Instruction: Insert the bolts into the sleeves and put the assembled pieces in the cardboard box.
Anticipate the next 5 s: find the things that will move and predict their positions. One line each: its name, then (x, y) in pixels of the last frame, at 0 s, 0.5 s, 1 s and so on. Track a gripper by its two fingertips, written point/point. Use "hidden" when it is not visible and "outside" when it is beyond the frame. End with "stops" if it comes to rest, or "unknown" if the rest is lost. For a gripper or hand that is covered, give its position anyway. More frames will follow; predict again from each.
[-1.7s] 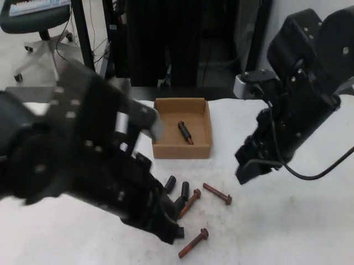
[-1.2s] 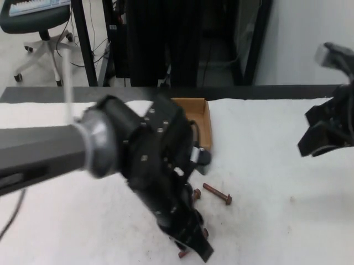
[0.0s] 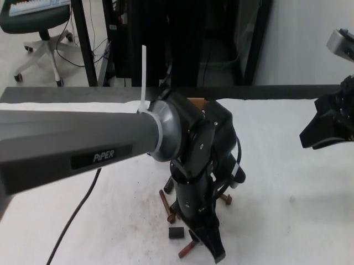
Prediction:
rusty bolt: (194, 243) (194, 243) (194, 243) (197, 232) (207, 204) (216, 176) (140, 139) (88, 129) (87, 134) (87, 137) (86, 137)
left gripper: (192, 229)/(203, 239) (192, 233)/(202, 244) (192, 237)/(202, 248) (196, 228)/(205, 238) (206, 199)/(214, 206) (216, 169)/(222, 174) (143, 129)/(148, 135) (94, 117)/(98, 123) (93, 121)/(97, 128) (93, 124)/(97, 131) (93, 125)/(97, 132)
right gripper: (300, 137)/(304, 147) (300, 137)/(303, 147) (299, 136)/(303, 146) (299, 136)/(302, 146) (299, 137)/(302, 147) (299, 137)/(302, 147) (236, 150)/(241, 160) (171, 205)/(175, 213) (173, 233)/(175, 246) (176, 227)/(178, 240) (175, 230)/(177, 244)

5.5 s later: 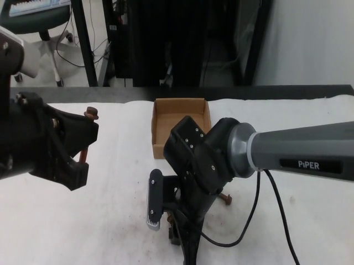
rusty bolt: (86, 137) (86, 137) (85, 105) (95, 2) (118, 44) (123, 72) (125, 71) (123, 63) (126, 75) (132, 88) (136, 100)
black sleeve: (176, 232) (177, 233) (168, 196) (133, 108) (136, 134) (142, 134) (140, 128) (134, 136) (136, 129) (138, 127) (139, 121)
left gripper: (93, 125)/(97, 132) (93, 125)/(97, 132) (91, 92)/(95, 99) outside (119, 26)/(124, 35) (126, 58)/(131, 65) (127, 57)/(132, 64) (125, 49)/(131, 56) (128, 60)/(133, 67) (134, 73)/(138, 81) (135, 78)/(140, 87)
right gripper: (174, 229)/(176, 243) (175, 230)/(176, 242) (163, 192)/(166, 203) (129, 105)/(132, 114) (131, 129)/(133, 142) (137, 129)/(139, 143) (136, 123)/(137, 138) (129, 131)/(130, 145) (132, 124)/(132, 138) (133, 122)/(134, 135) (134, 115)/(135, 129)

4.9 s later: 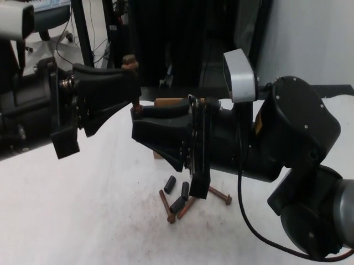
rusty bolt: (135, 94) (142, 125) (166, 109) (189, 94) (193, 98) (194, 113) (195, 116) (195, 124) (193, 129) stops
black sleeve: (139, 121) (142, 118) (165, 105) (189, 92) (192, 96) (193, 111) (194, 114) (195, 122) (192, 127) stops
left gripper: (136, 78)/(140, 86) (132, 77)/(142, 91) (112, 77)/(120, 87) (92, 76)/(98, 84) (91, 83)/(96, 89) (92, 84)/(97, 91) (94, 91)/(99, 98) (95, 93)/(100, 100) (96, 96)/(101, 103) (98, 104)/(103, 111) (124, 157)/(127, 164)
right gripper: (134, 116)/(134, 130) (137, 112)/(137, 125) (161, 100)/(162, 111) (185, 87)/(186, 97) (191, 93)/(188, 101) (194, 108)/(189, 115) (196, 112)/(188, 118) (198, 109)/(188, 116) (200, 118)/(194, 125) (214, 151)/(210, 159) (226, 163)/(223, 170)

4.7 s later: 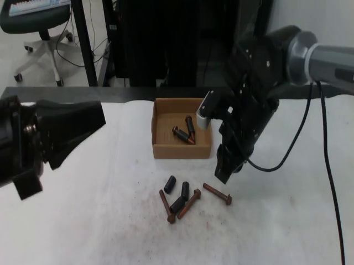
black sleeve: (185, 191) (185, 191) hidden hidden hidden hidden hidden (188, 192) (177, 189) (175, 188) (175, 188)
left gripper: (100, 108)/(104, 115) (140, 190)/(143, 197) (164, 200)/(167, 208) (183, 192)/(188, 202) (192, 204)/(206, 208) (191, 202)/(204, 205) (190, 199)/(202, 202) (189, 197)/(200, 200) (184, 201)/(196, 213) (185, 200)/(197, 212) (189, 200)/(195, 206)
right gripper: (223, 168)/(218, 176) (228, 159)/(226, 166) (242, 144)/(243, 152) (258, 128)/(262, 137) (247, 140)/(251, 150) stops

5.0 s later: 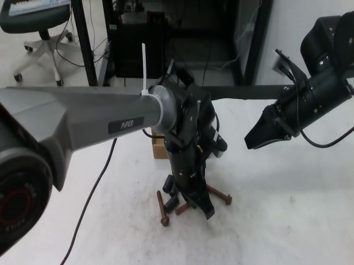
rusty bolt: (190, 203) (206, 157) (151, 126) (95, 155) (79, 191) (74, 197) (71, 198) (70, 197) (73, 198) stops
black sleeve: (168, 184) (168, 184) (168, 184) (168, 184) (168, 184) (168, 184) (168, 184) (165, 182) (165, 182) (164, 181) (168, 173)
black sleeve: (175, 188) (175, 188) (175, 188) (175, 188) (175, 188) hidden (177, 189) (186, 193) stops
left gripper: (189, 200)/(195, 206) (204, 152)/(210, 158) (151, 119)/(158, 125) (97, 147)/(104, 153) (81, 183)/(90, 189) (77, 190)/(86, 196) (74, 191)/(83, 197) (74, 189)/(82, 195) (76, 190)/(85, 197) (79, 191)/(88, 198) (79, 191)/(88, 198)
right gripper: (245, 139)/(248, 149) (245, 140)/(248, 149) (222, 138)/(226, 148) (187, 148)/(191, 156) (180, 175)/(183, 185) (167, 192)/(169, 206) (167, 171)/(173, 187) (163, 173)/(169, 189) (160, 173)/(169, 187) (157, 174)/(169, 185) (162, 168)/(173, 176)

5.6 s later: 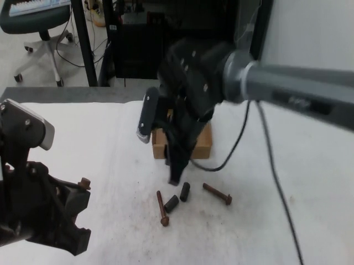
rusty bolt: (75, 199) (75, 199) (74, 198) (74, 198) (75, 195) (76, 192) (76, 189) (74, 185) stops
black sleeve: (174, 163) (198, 185) (199, 205) (198, 216) stops
left gripper: (79, 191)/(88, 198) (78, 191)/(88, 198) (78, 190)/(88, 197) (78, 189)/(87, 197) (79, 185)/(88, 192) (79, 180)/(88, 187) (79, 177)/(87, 183) (77, 173)/(86, 180) stops
right gripper: (168, 161)/(178, 166) (192, 183)/(201, 188) (194, 204)/(202, 209) (193, 217)/(205, 220) (190, 209)/(204, 209) (187, 198)/(202, 197) (190, 199)/(205, 197) (197, 204)/(211, 203) (198, 199)/(213, 199) (193, 213)/(207, 214) (193, 229)/(207, 230)

